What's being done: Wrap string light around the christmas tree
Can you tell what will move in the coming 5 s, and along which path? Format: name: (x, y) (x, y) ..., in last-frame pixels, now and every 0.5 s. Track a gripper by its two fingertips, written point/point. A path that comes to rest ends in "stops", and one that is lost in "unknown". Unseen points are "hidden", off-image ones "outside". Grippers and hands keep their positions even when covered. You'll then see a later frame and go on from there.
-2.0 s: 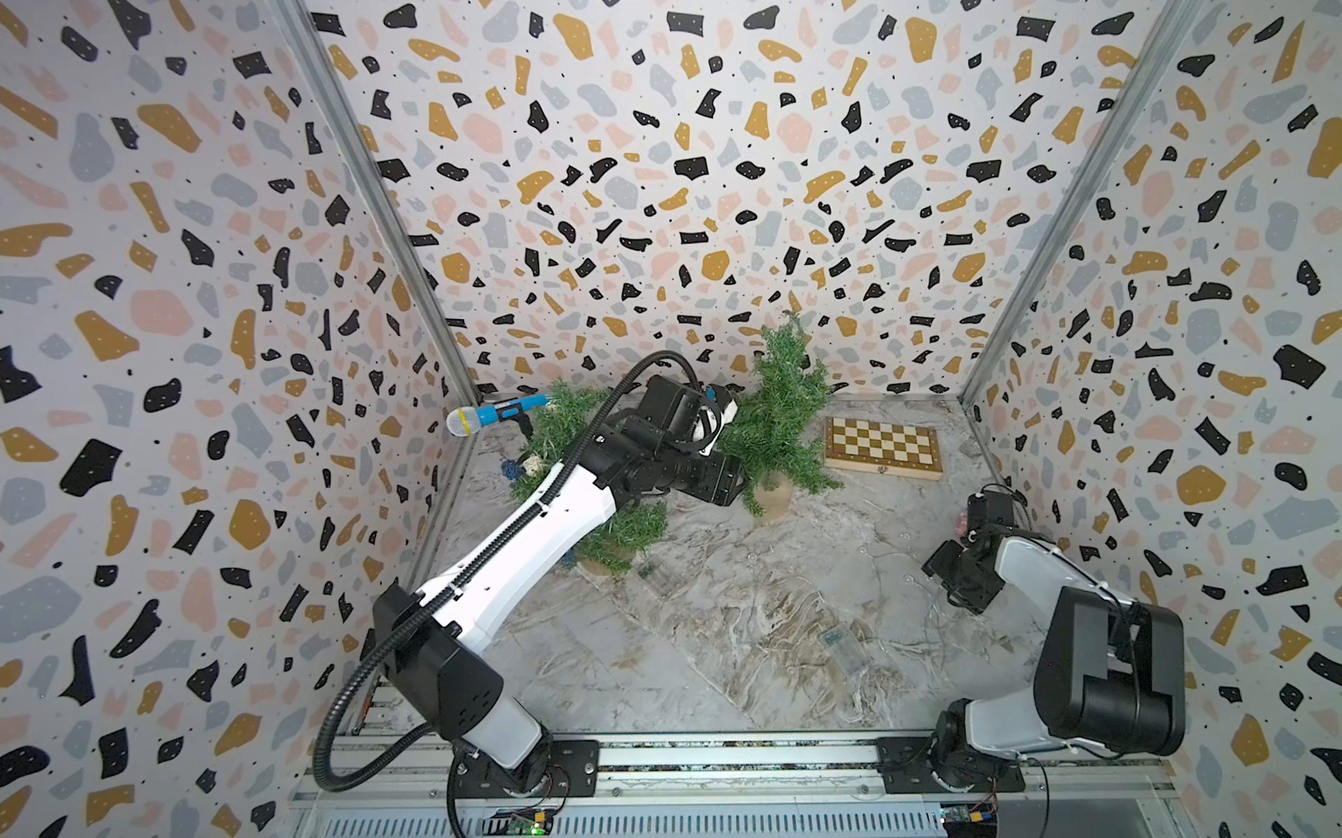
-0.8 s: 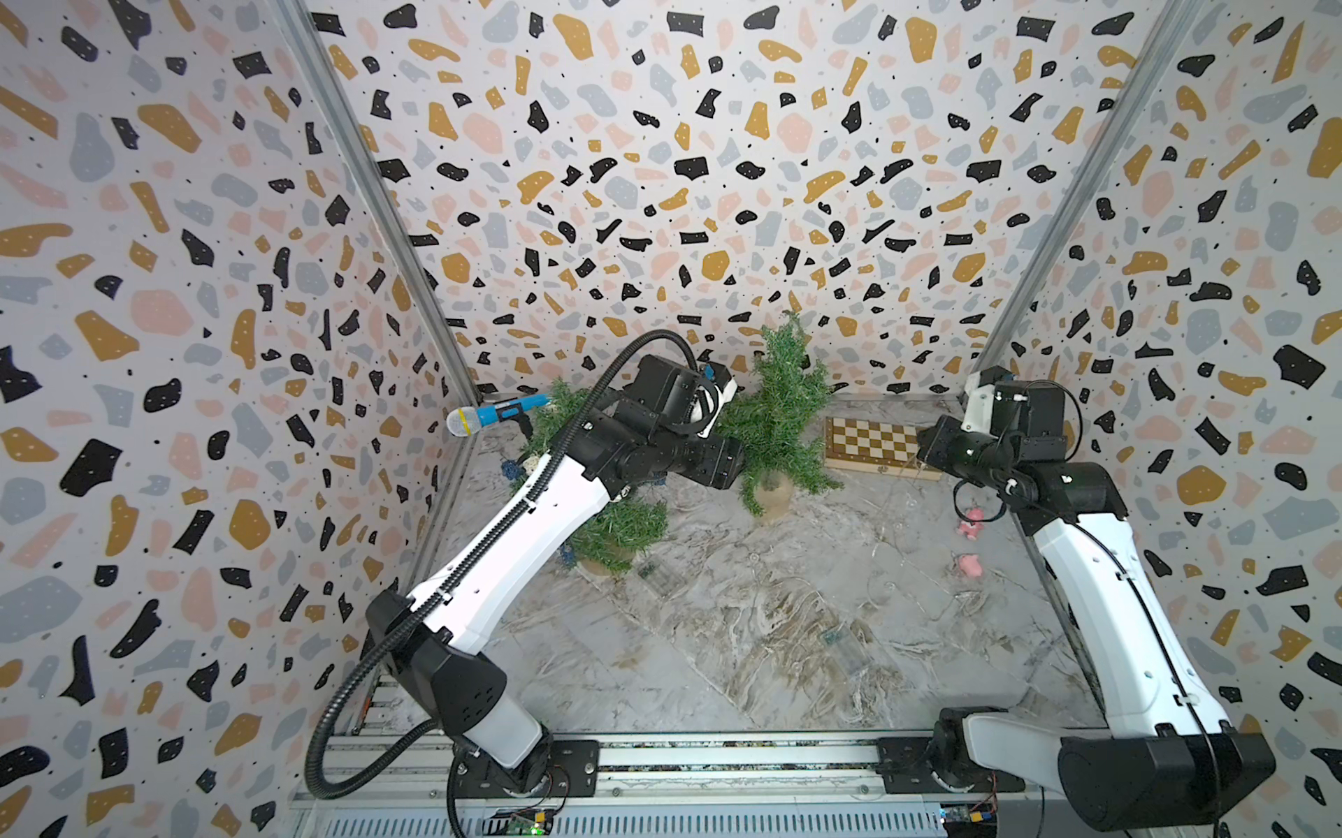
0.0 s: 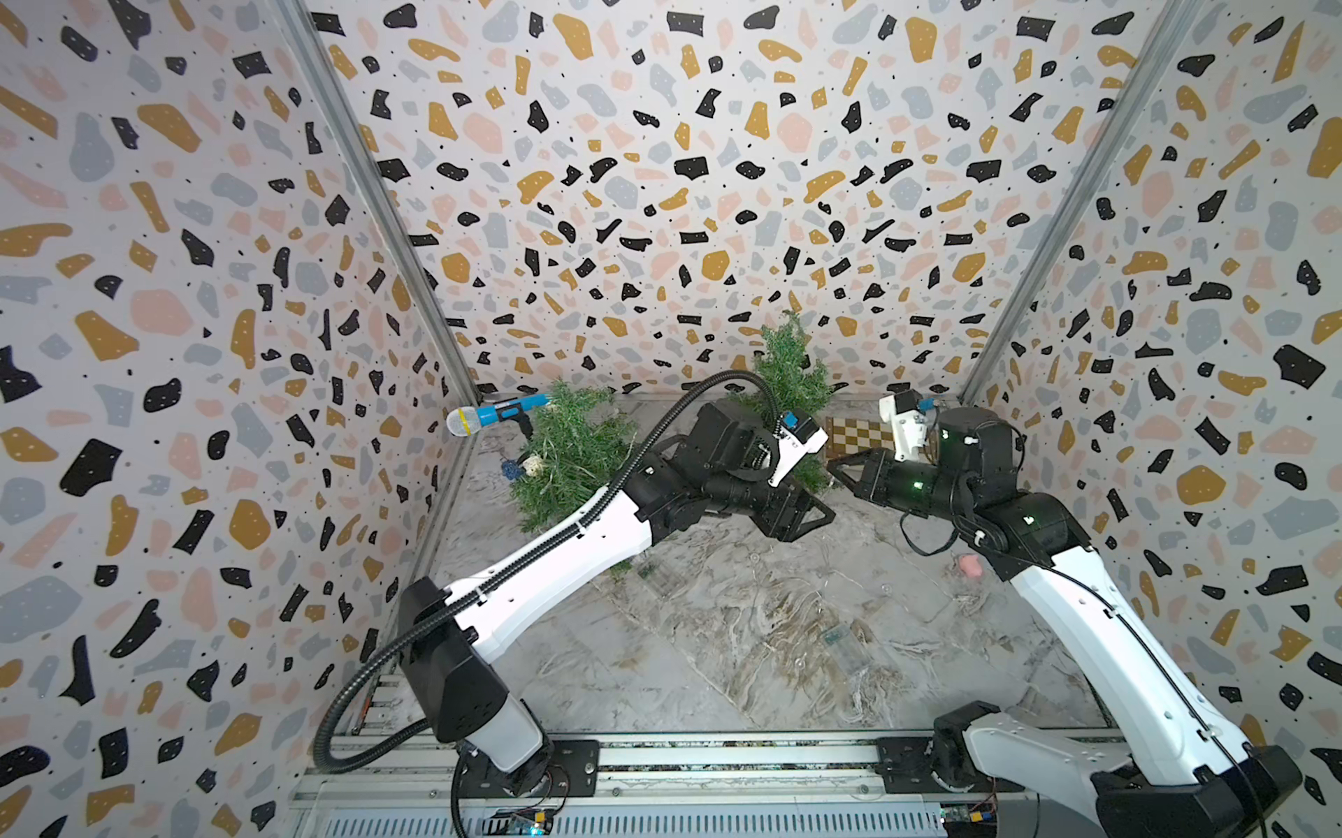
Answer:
clear string light: (843, 645) (843, 645) (843, 645) (843, 645) (843, 645) (843, 645) (818, 618) (812, 616) (809, 599) (805, 582) (793, 553)
left gripper: (828, 522)/(835, 513) (809, 503)/(818, 492) (784, 500)/(792, 490) (759, 497)/(766, 488) (734, 494)/(740, 486) (736, 503)/(742, 494) (753, 528)/(759, 520) (765, 541)/(770, 532) (830, 513)/(835, 507) (822, 480)/(826, 471) (776, 488)/(780, 480)
right gripper: (828, 463)/(830, 469) (812, 467)/(814, 478) (832, 483)/(836, 493) (853, 499)/(858, 508) (874, 515)/(881, 524) (876, 503)/(883, 511) (893, 461)/(897, 471) (887, 367)/(889, 377) (847, 348)/(849, 356) (828, 346)/(830, 354) (761, 348)/(763, 354)

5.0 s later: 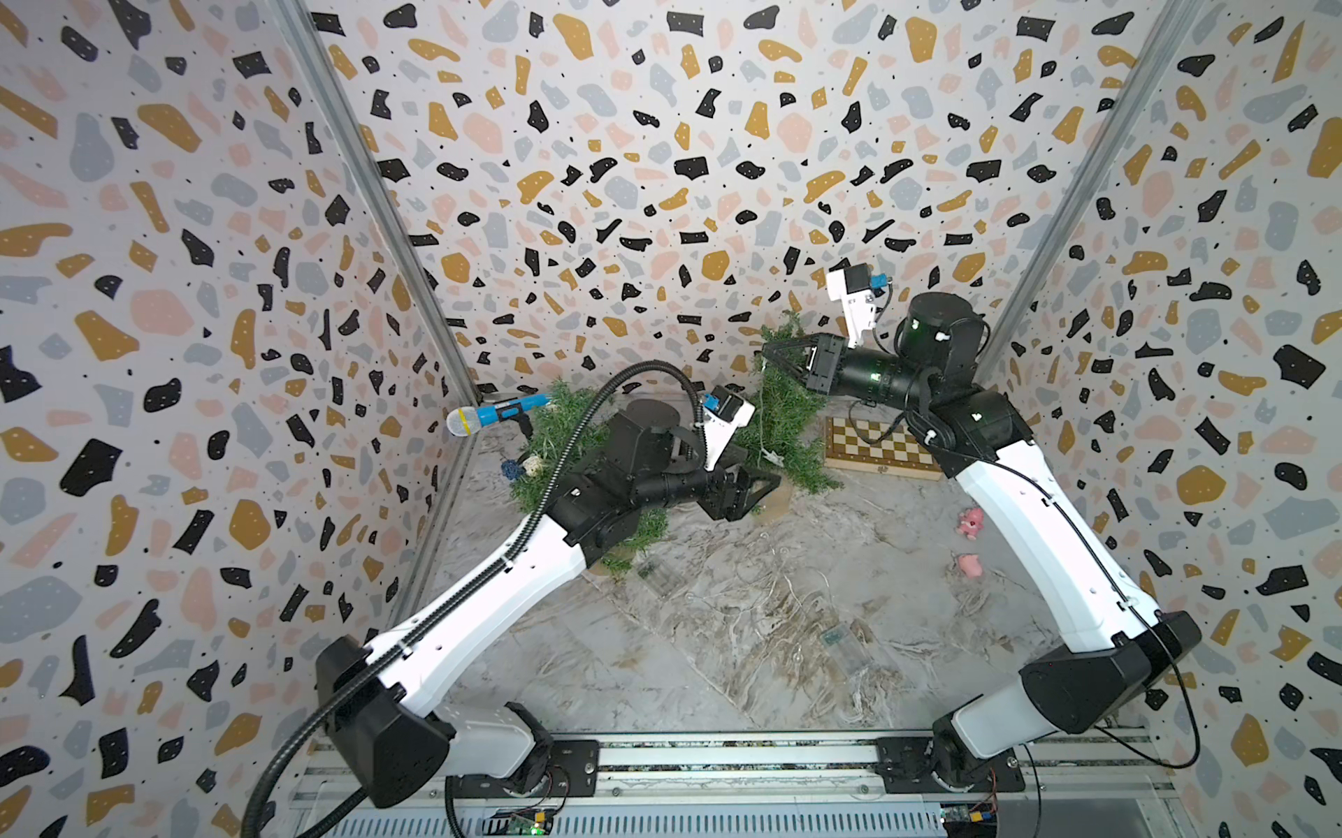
clear string light: (793, 553) (779, 535) (775, 532) (769, 529) (742, 524) (730, 545) (721, 541) (717, 536) (719, 534) (715, 518) (710, 501)
left gripper: (776, 488)/(780, 480) (772, 476)/(776, 469) (748, 457)/(750, 449) (747, 450)/(747, 442) (715, 419)/(715, 411) (694, 379)/(694, 371) (700, 358)/(700, 352) (702, 360)/(702, 354) (650, 356)/(650, 346) (663, 334)/(663, 324) (676, 313)/(676, 302)
right gripper: (761, 348)/(763, 354) (742, 327)/(744, 333) (739, 326)/(741, 332) (732, 320)/(734, 328) (730, 333)/(732, 339) (742, 415)/(744, 425) (742, 532)/(747, 541) (713, 549)/(719, 557) (755, 547)/(761, 557) (744, 519)/(749, 529) (732, 491)/(737, 501)

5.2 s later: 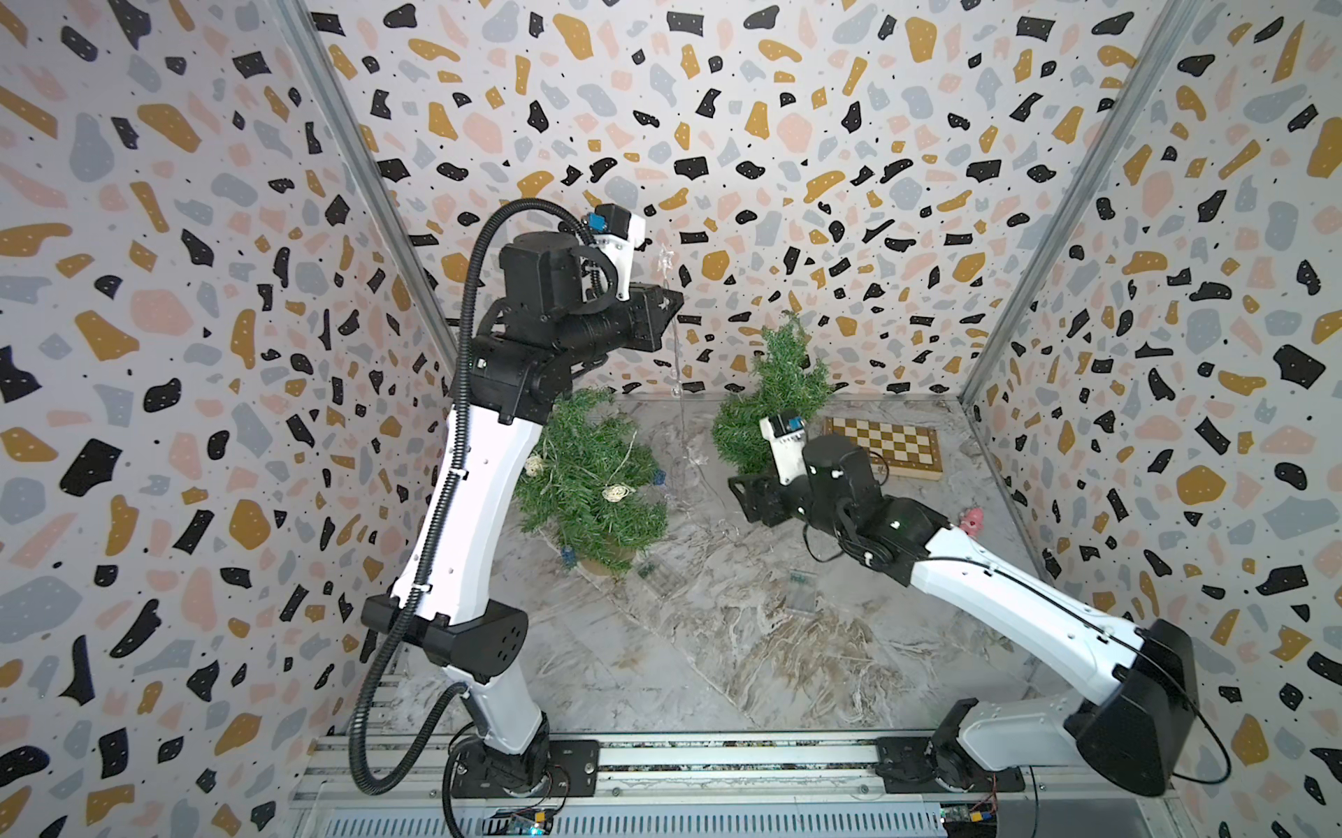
clear string light: (709, 494) (711, 499) (713, 505) (713, 503) (714, 490) (715, 477) (710, 479) (703, 490) (701, 491) (706, 479) (715, 457)
left gripper: (681, 304)/(681, 293) (692, 325)/(694, 313) (677, 351)/(680, 339) (666, 388)/(668, 378) (687, 440)/(689, 431) (709, 492)/(711, 484) (716, 469)/(718, 460) (714, 430)/(716, 420) (709, 445)/(711, 435) (703, 465)/(705, 455) (698, 538)/(700, 530)
right gripper: (728, 480)/(732, 490) (683, 413)/(687, 422) (682, 359)/(684, 369) (678, 310)/(678, 320) (678, 292)/(679, 301) (679, 273)/(681, 282) (665, 281)/(668, 289) (646, 300)/(648, 307) (640, 302)/(643, 309) (673, 269)/(673, 277) (742, 193)/(736, 201)

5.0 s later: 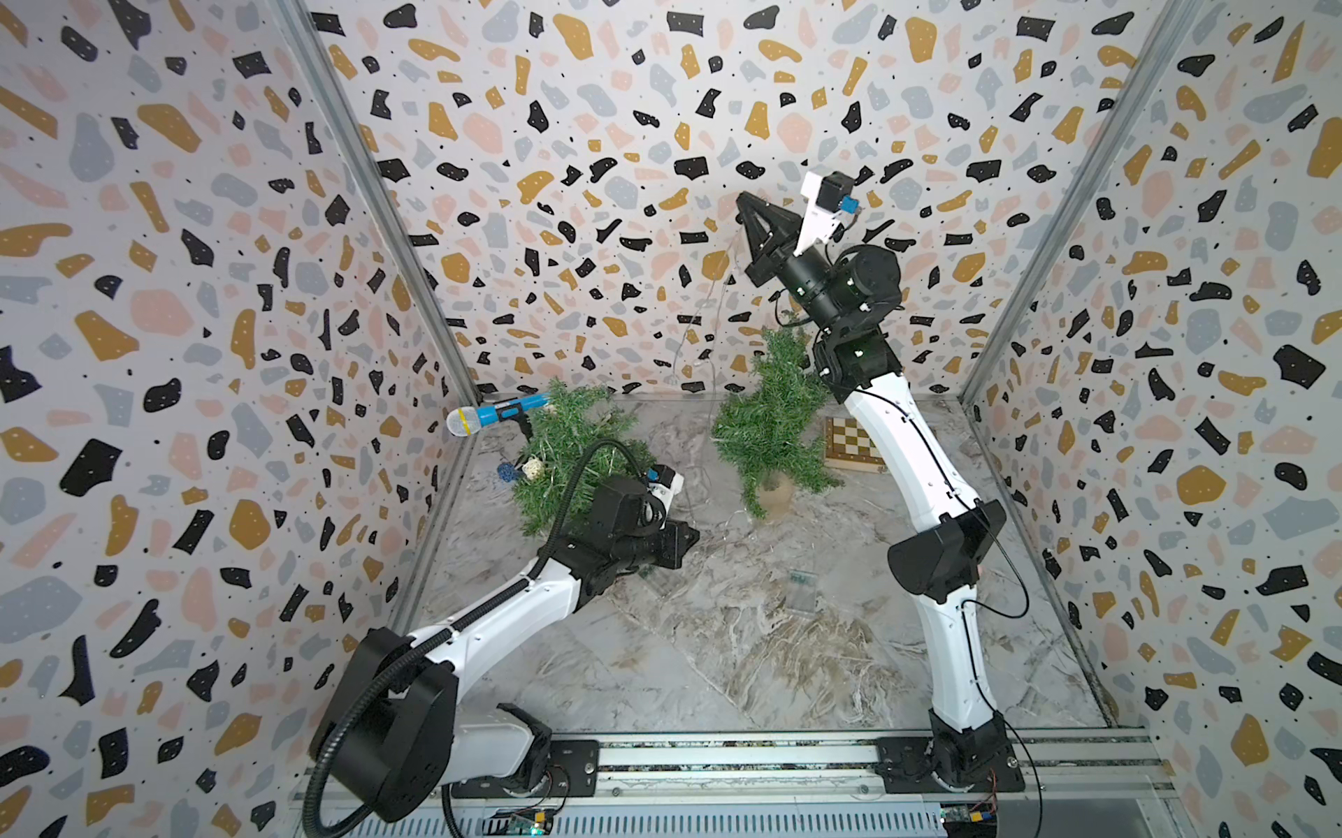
clear string light: (715, 457) (738, 448) (761, 440) (772, 448) (780, 465) (780, 466) (780, 469) (780, 469) (783, 472) (787, 478) (788, 482)
left gripper: (698, 538)/(700, 530) (663, 486)/(665, 476) (673, 440)/(675, 427) (684, 386)/(686, 374) (694, 352)/(697, 339) (704, 380)/(708, 370) (702, 446)/(707, 438) (671, 455)/(673, 442) (692, 376)/(694, 363) (730, 329)/(732, 318) (752, 348)/(754, 338)
right gripper: (742, 193)/(736, 201) (797, 195)/(788, 197) (874, 203)/(866, 207) (929, 258)/(918, 266) (937, 335)/(925, 348) (937, 335)/(925, 348) (937, 335)/(925, 348) (935, 335)/(923, 348) (952, 367)/(941, 379) (983, 458)/(974, 471) (995, 490)/(986, 501)

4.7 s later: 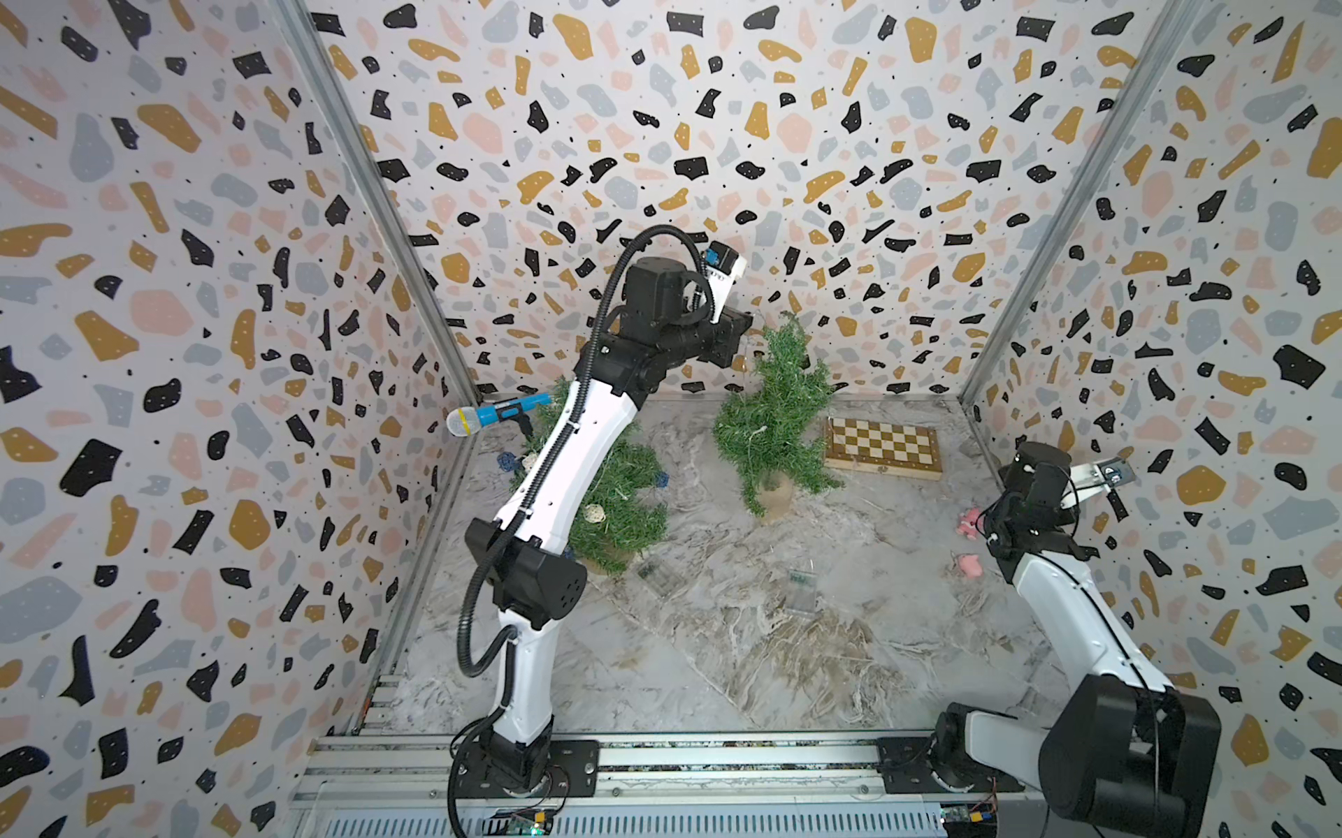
clear string light: (788, 482) (788, 482) (788, 482) (788, 482) (790, 484) (794, 491) (796, 501) (797, 506) (800, 514) (786, 514) (763, 505)
left gripper: (749, 327)/(751, 316) (754, 362)/(757, 352) (759, 376)/(761, 366) (730, 369)/(732, 361) (783, 420)/(785, 410) (880, 470)/(882, 461) (901, 483)/(902, 470) (883, 481)/(883, 469) (876, 477)/(876, 468) (822, 496)/(822, 487) (764, 488)/(765, 480)
right gripper: (996, 505)/(988, 517) (994, 479)/(986, 490) (986, 444)/(974, 457) (1034, 399)/(989, 437) (1011, 384)/(984, 418) (943, 398)/(935, 412) (887, 419)/(883, 429) (865, 428)/(862, 439) (880, 417)/(878, 426) (853, 421)/(852, 432) (820, 435)/(820, 448)

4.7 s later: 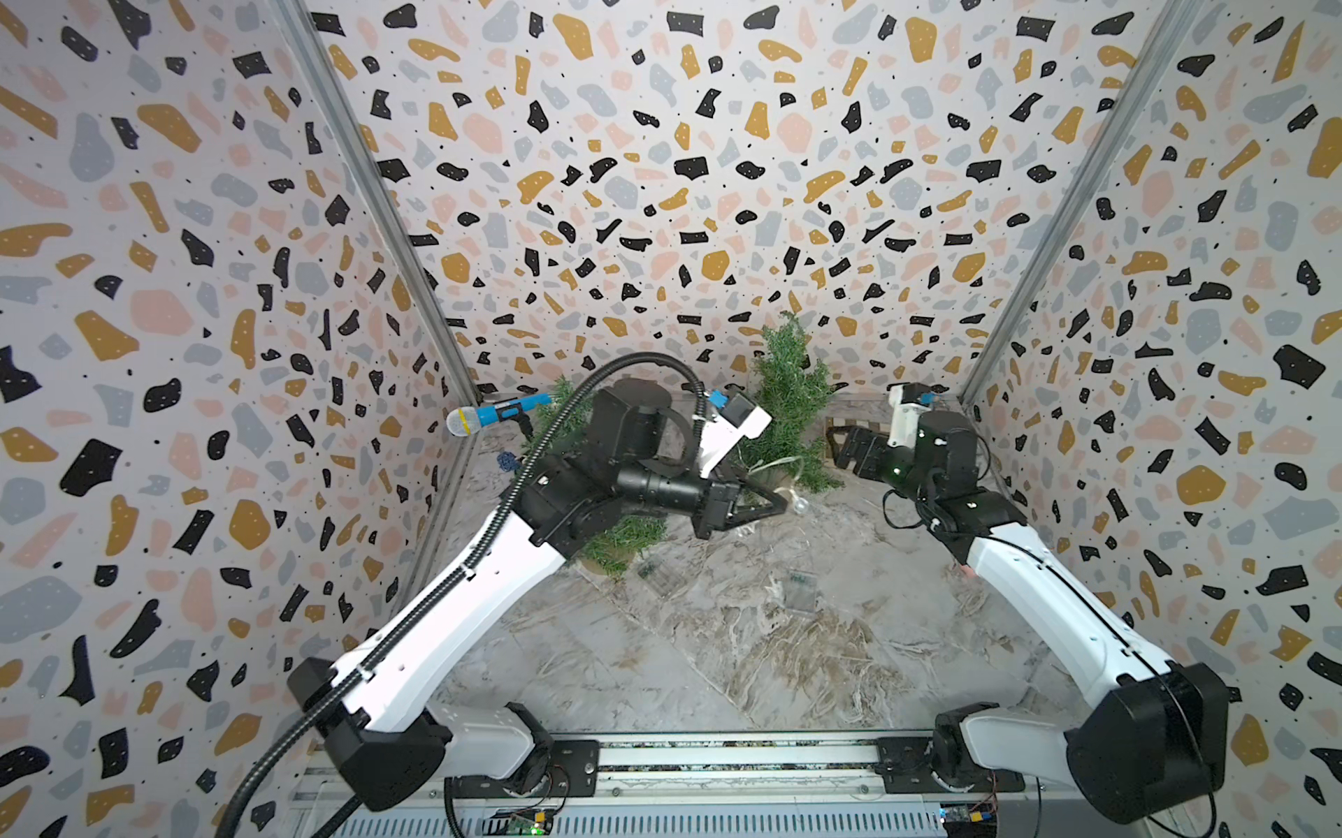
clear string light: (776, 511) (754, 501) (732, 490) (718, 469) (728, 454) (740, 440) stops
small green christmas tree without baubles: (776, 425) (776, 425) (776, 425) (780, 425) (780, 425) (780, 425) (780, 425) (776, 425) (769, 427) (767, 441) (768, 458)
left gripper: (786, 509)/(786, 501) (750, 474)/(750, 466) (713, 439)/(715, 431) (687, 367)/(689, 353) (706, 334)/(709, 320) (728, 306)/(732, 293) (747, 306)/(752, 297) (753, 301)/(757, 293) (751, 292)/(754, 283) (742, 272)/(744, 263) (742, 283)/(744, 274)
right gripper: (828, 427)/(828, 440) (814, 440)/(815, 453) (800, 452)/(802, 466) (795, 457)/(797, 471) (817, 439)/(819, 453) (841, 419)/(843, 434) (828, 424)/(830, 437) (787, 426)/(791, 441) (772, 421)/(778, 438) (791, 441)/(795, 458) (788, 455)/(793, 472)

